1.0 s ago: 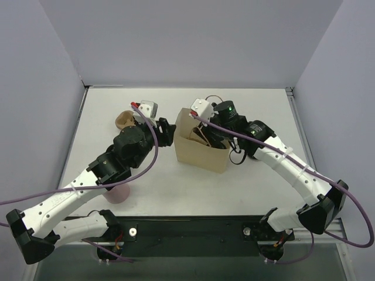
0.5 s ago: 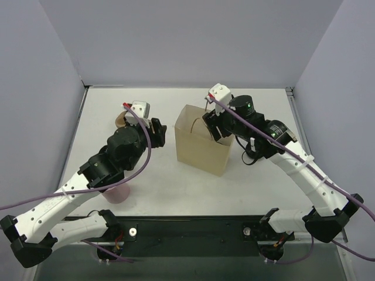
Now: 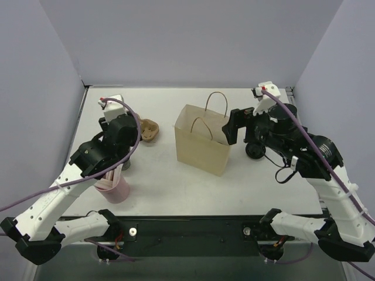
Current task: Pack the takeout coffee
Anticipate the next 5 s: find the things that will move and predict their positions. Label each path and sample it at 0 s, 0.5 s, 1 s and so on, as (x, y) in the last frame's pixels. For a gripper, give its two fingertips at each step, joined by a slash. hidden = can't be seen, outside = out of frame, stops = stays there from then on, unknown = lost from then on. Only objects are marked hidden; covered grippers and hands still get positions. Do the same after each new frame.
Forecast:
white wrapped straw: (110, 175) (110, 175) (110, 175) (110, 175) (100, 166) (77, 129) (149, 106) (181, 105) (184, 108) (190, 119) (196, 130)
robot's left gripper: (119, 130)/(134, 127) (98, 152)/(110, 146) (100, 158)/(108, 153) (102, 160)/(105, 157) (92, 148)/(92, 148) (65, 126)/(65, 126) (134, 94)/(134, 94) (167, 90)/(167, 90) (165, 88)/(165, 88) (181, 107)/(181, 107) (185, 115)/(195, 111)
robot's right gripper: (223, 128)/(247, 121) (227, 147)/(250, 141) (226, 148)/(248, 141) (223, 148)/(245, 142) (221, 145)/(242, 139) (229, 136)/(253, 130) (237, 136)/(262, 132) (242, 139)/(267, 135) (242, 139)/(267, 134) (242, 140)/(267, 136) (245, 145)/(270, 143)

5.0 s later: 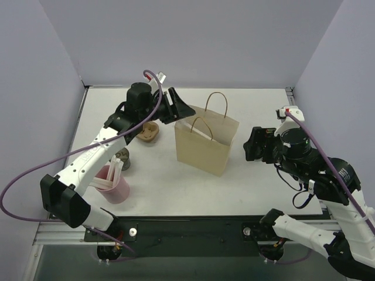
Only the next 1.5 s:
robot's left gripper: (185, 115)/(195, 111) (166, 105)/(182, 103) (153, 109)/(170, 111) (145, 117)/(162, 120)
robot's right gripper: (245, 145)/(270, 144) (242, 142)/(266, 145) (247, 135)/(271, 140) (248, 137)/(271, 143)

